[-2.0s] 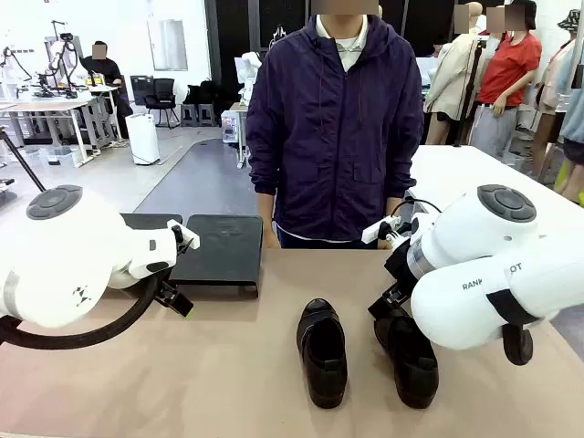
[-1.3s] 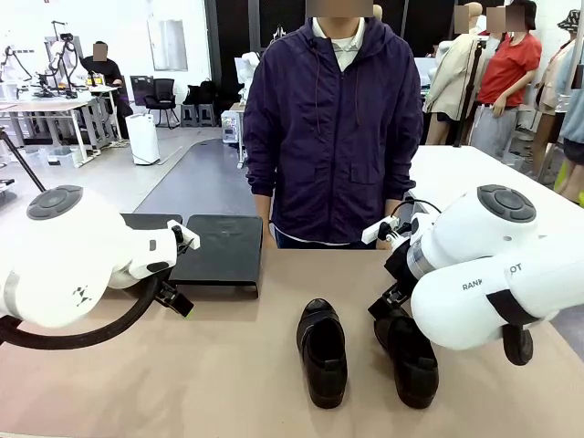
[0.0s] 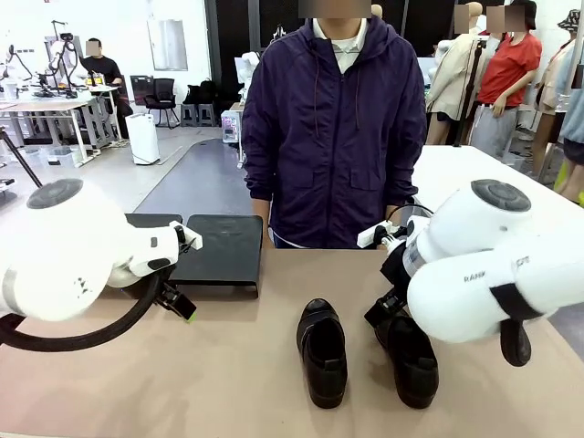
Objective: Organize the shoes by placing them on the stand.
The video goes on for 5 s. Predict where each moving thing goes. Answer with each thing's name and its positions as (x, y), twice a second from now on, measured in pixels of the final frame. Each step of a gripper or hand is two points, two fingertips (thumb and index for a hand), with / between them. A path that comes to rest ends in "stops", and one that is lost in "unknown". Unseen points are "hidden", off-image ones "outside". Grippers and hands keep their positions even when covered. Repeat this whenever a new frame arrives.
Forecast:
black leather shoe: (426, 283) (426, 283) (426, 283) (426, 283) (426, 283) (426, 283) (425, 281) (404, 245) (371, 212) (339, 195) (339, 195)
human hand on the left: (274, 251)/(266, 262) (274, 252)/(267, 263) (275, 252)/(267, 263) (277, 251)/(271, 262) (279, 250)/(273, 261) (280, 248)/(274, 259) (281, 248)/(274, 259) (277, 249)/(270, 260) (278, 249)/(270, 259) (283, 248)/(275, 255) (307, 192)/(313, 189)
human hand on the right: (379, 251)/(385, 261) (381, 252)/(387, 262) (381, 252)/(388, 262) (383, 248)/(389, 258) (389, 209)/(385, 224) (445, 255)/(459, 281) (441, 267)/(455, 296) (415, 234)/(430, 265) (381, 199)/(393, 231) (350, 183)/(357, 216) (352, 183)/(357, 216)
robot's left gripper: (189, 317)/(160, 299) (152, 287)/(119, 286) (25, 220)/(7, 243) outside outside stops
robot's right gripper: (400, 302)/(371, 323) (441, 285)/(400, 290) (578, 261)/(532, 247) outside outside outside outside (563, 256)/(517, 237) outside outside/(564, 267) (473, 272)/(427, 254)

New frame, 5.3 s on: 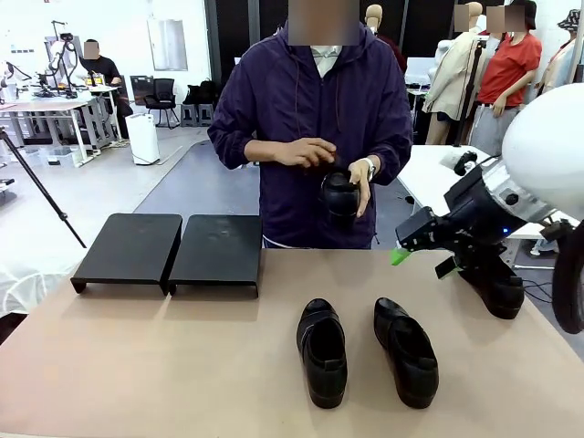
black leather shoe: (339, 195) (346, 194) (345, 191) (342, 186) (348, 184) (401, 217) (432, 278) (431, 282) stops
small brown shoe brush: (321, 164) (329, 168) (309, 177) hidden hidden hidden hidden hidden hidden hidden hidden
human hand on the left: (321, 159)/(336, 149) (333, 163)/(349, 156) (311, 174)/(322, 168) (262, 234)/(258, 241) (253, 249)/(246, 260) (259, 249)/(253, 259) (272, 247)/(266, 257) (275, 247)/(268, 257) (276, 247)/(269, 258) (271, 248)/(263, 259) (261, 249)/(253, 260)
human hand on the right: (352, 183)/(358, 216) (359, 179)/(365, 214) (360, 175)/(366, 210) (356, 170)/(361, 206) (362, 167)/(367, 205) (415, 200)/(426, 237) (452, 273)/(463, 305) (451, 276)/(460, 306) (433, 251)/(439, 272) (399, 236)/(403, 247) outside
robot's right gripper: (439, 275)/(395, 258) (500, 251)/(459, 226) (582, 263)/(534, 238) (514, 266)/(467, 247) (508, 273)/(464, 253) (565, 269)/(517, 246) outside outside outside (487, 315)/(430, 287) (381, 355)/(329, 334)

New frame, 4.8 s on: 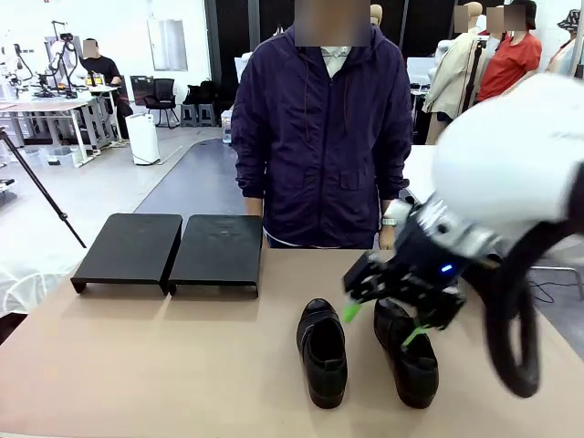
black leather shoe: (322, 352) (322, 352) (322, 352) (322, 352) (322, 352) (321, 350) (316, 341) (300, 338) (243, 357) (221, 360) (211, 360)
human hand on the left: (266, 248)/(257, 259) (257, 249)/(250, 260) (255, 250)/(248, 261) (256, 251)/(249, 262) (261, 251)/(253, 262) (271, 250)/(264, 261) (277, 249)/(270, 260) (282, 248)/(275, 259) (281, 248)/(275, 259) outside outside
human hand on the right: (381, 248)/(387, 257) outside outside outside outside outside outside outside (449, 205)/(461, 224) outside (509, 246)/(511, 255)
robot's right gripper: (402, 340)/(348, 317) (371, 357)/(324, 339) (373, 363)/(327, 346) (356, 364)/(313, 346) (360, 364)/(318, 347) (353, 363)/(330, 356) (339, 359)/(337, 358) (325, 342)/(323, 341) (261, 362)/(259, 361) (229, 368)/(227, 367) (226, 366)/(221, 365)

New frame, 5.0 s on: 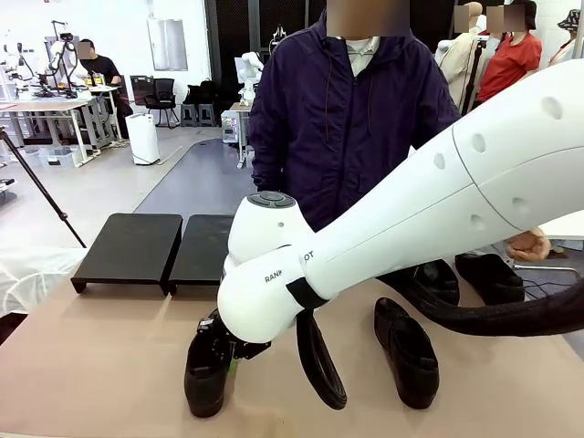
black leather shoe: (491, 282) (491, 282) (488, 274) (479, 236) hidden (375, 183) (353, 176) (351, 175) (351, 176) (360, 177) (362, 178)
small brown shoe brush: hidden hidden hidden hidden hidden hidden hidden hidden hidden (287, 234) (317, 191)
human hand on the left: outside outside outside (283, 246)/(276, 257) (277, 247)/(269, 258) (265, 247)/(257, 258) (256, 248)/(249, 259) (254, 249)/(247, 260) (254, 247)/(246, 258) (294, 227)/(292, 240) (323, 185)/(329, 190)
human hand on the right: (509, 246)/(511, 255) (510, 271)/(525, 290) (516, 267)/(528, 285) (496, 217)/(518, 252) outside (388, 160)/(398, 200) (368, 160)/(372, 190) (364, 159)/(368, 189) (366, 159)/(369, 191) (374, 162)/(376, 192) (378, 162)/(379, 193)
robot's left gripper: outside outside outside outside outside outside outside outside outside (43, 242)/(19, 268) (234, 357)/(188, 355)
robot's right gripper: (226, 366)/(221, 365) (235, 367)/(206, 359) (251, 343)/(203, 330) (298, 346)/(241, 325) (378, 371)/(318, 341) outside/(521, 318) outside outside outside stops

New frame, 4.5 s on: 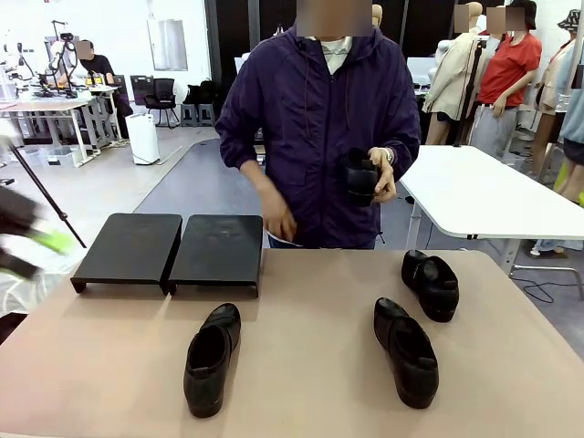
black leather shoe: (211, 360) (211, 360) (211, 360) (211, 360) (211, 360) (211, 360) (177, 331) (144, 301) (76, 255) (3, 211) (8, 217)
black leather shoe: (360, 177) (362, 178) (364, 179) (359, 178) (368, 181) (365, 176) (368, 175) (371, 174) (375, 172) (377, 170) (374, 167)
small brown shoe brush: (287, 234) (317, 191) (347, 148) (345, 153) (346, 150) (350, 149) (351, 148) (351, 146) (353, 144) (356, 141) (354, 138)
human hand on the left: (294, 227)/(292, 240) (323, 185)/(329, 190) (351, 142)/(367, 140) (351, 146)/(369, 141) (350, 143)/(367, 140) (355, 141)/(372, 138) (355, 141)/(372, 138) (355, 140)/(372, 139) (357, 138)/(373, 136) (358, 134)/(374, 133) (356, 131)/(373, 129)
human hand on the right: (374, 162)/(376, 192) (378, 162)/(379, 193) (381, 163)/(382, 193) (374, 163)/(376, 193) (385, 165)/(388, 195) (383, 162)/(385, 191) (385, 158)/(389, 188) (387, 154)/(393, 185) (391, 152)/(397, 185) (395, 150)/(400, 185) (393, 148)/(396, 181)
robot's left gripper: (43, 242)/(19, 268) (234, 357)/(188, 355) (244, 347)/(200, 344) (252, 352)/(209, 346) (252, 361)/(216, 355) (242, 360)/(228, 357) (236, 357)/(234, 357) (209, 326)/(207, 326) (35, 218)/(32, 218) outside outside

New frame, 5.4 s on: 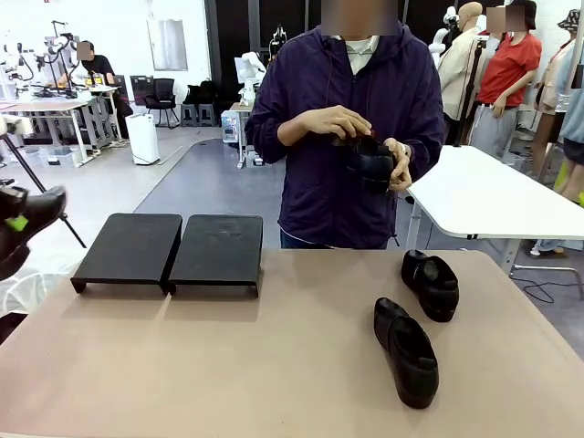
black leather shoe: (17, 231) (69, 221) (97, 221) (97, 224) (101, 232) (102, 238) stops
human hand on the left: (355, 130)/(371, 128) (352, 129)/(367, 129) (351, 130)/(366, 131) (352, 132)/(368, 132) (356, 133)/(373, 132) (360, 132)/(377, 130) (358, 132)/(375, 129) (354, 132)/(370, 129) (350, 133)/(366, 129) (335, 152)/(346, 150) (303, 199)/(304, 203)
robot's left gripper: (17, 226)/(15, 226) (81, 210)/(80, 210) (112, 216)/(110, 216) (107, 221)/(105, 221) (110, 230)/(108, 229) (114, 229)/(102, 227) (121, 219)/(92, 212) (97, 205)/(61, 195) (30, 215)/outside (21, 260)/outside (17, 252)/outside

